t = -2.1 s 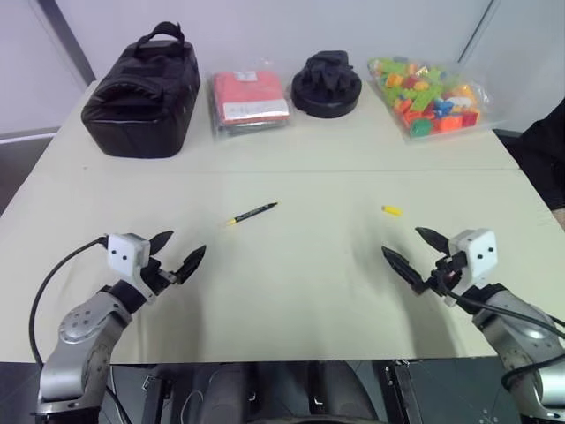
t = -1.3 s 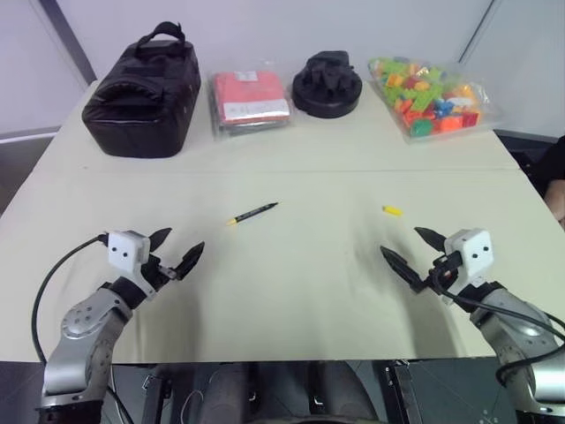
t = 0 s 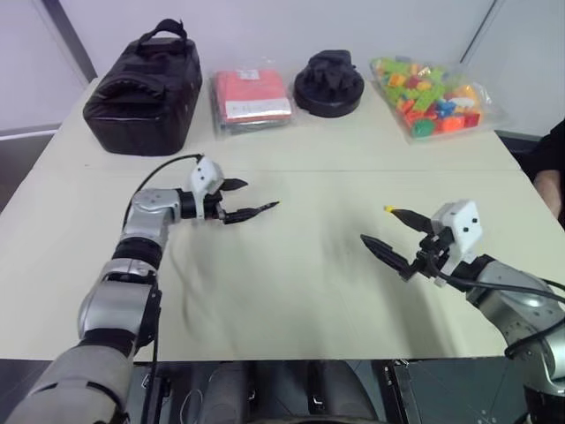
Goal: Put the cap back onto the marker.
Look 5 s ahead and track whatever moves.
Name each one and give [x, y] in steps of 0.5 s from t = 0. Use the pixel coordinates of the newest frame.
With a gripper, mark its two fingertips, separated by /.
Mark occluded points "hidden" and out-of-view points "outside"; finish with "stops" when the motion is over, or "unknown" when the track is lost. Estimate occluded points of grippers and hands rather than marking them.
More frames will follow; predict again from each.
black marker: [252, 213] [252, 213] [254, 213] [255, 212] [257, 209] [261, 206] [250, 213] [259, 208] [270, 200] [282, 195] [289, 201]
yellow marker cap: [392, 210] [392, 210] [392, 210] [392, 210] [392, 210] [392, 210] [390, 210] [374, 208] [357, 206] [342, 204] [337, 204]
left gripper: [248, 184]/[261, 210] [260, 190]/[273, 217] [262, 200]/[271, 217] [265, 208]/[267, 212] [267, 205]/[269, 210] [271, 203]/[271, 210] [260, 208]/[260, 216] [269, 203]/[270, 210] [280, 195]/[281, 202] [292, 190]/[293, 197] [300, 196]/[301, 203]
right gripper: [390, 210]/[360, 235] [393, 213]/[362, 234] [395, 211]/[362, 232] [401, 205]/[368, 227] [418, 195]/[386, 215] [405, 198]/[385, 218] [396, 209]/[387, 218] [379, 208]/[375, 214] [362, 205]/[358, 212] [347, 203]/[343, 211] [343, 203]/[340, 211]

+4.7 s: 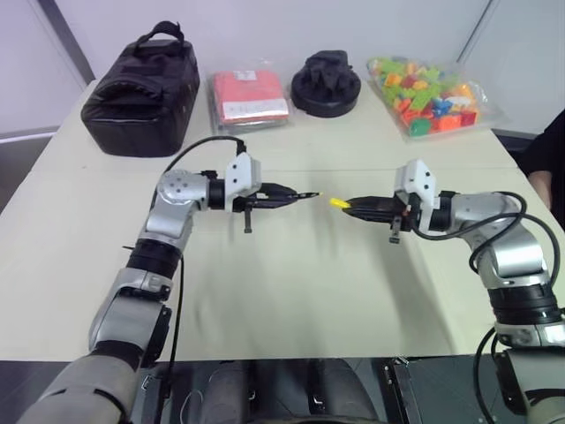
black marker: [288, 198] [290, 202] [290, 202] [288, 205] [287, 208] [289, 208] [290, 211] [286, 213] stops
yellow marker cap: [340, 203] [335, 205] [335, 204] [336, 203] [336, 205] [334, 206] [330, 211] [322, 215] [320, 215] stops
left gripper: [298, 193]/[298, 200] [301, 198]/[302, 205] [301, 198]/[301, 205] [298, 201]/[299, 208] [298, 203]/[298, 210] [299, 203]/[300, 210] [301, 207]/[302, 213] stops
right gripper: [345, 201]/[342, 209] [342, 204]/[338, 212] [341, 203]/[337, 211] [341, 202]/[338, 210] [341, 203]/[338, 211] [340, 205]/[337, 213] [336, 209]/[333, 217] [328, 210]/[326, 219] [325, 210]/[323, 219] [321, 208]/[319, 217] [314, 209]/[313, 222]

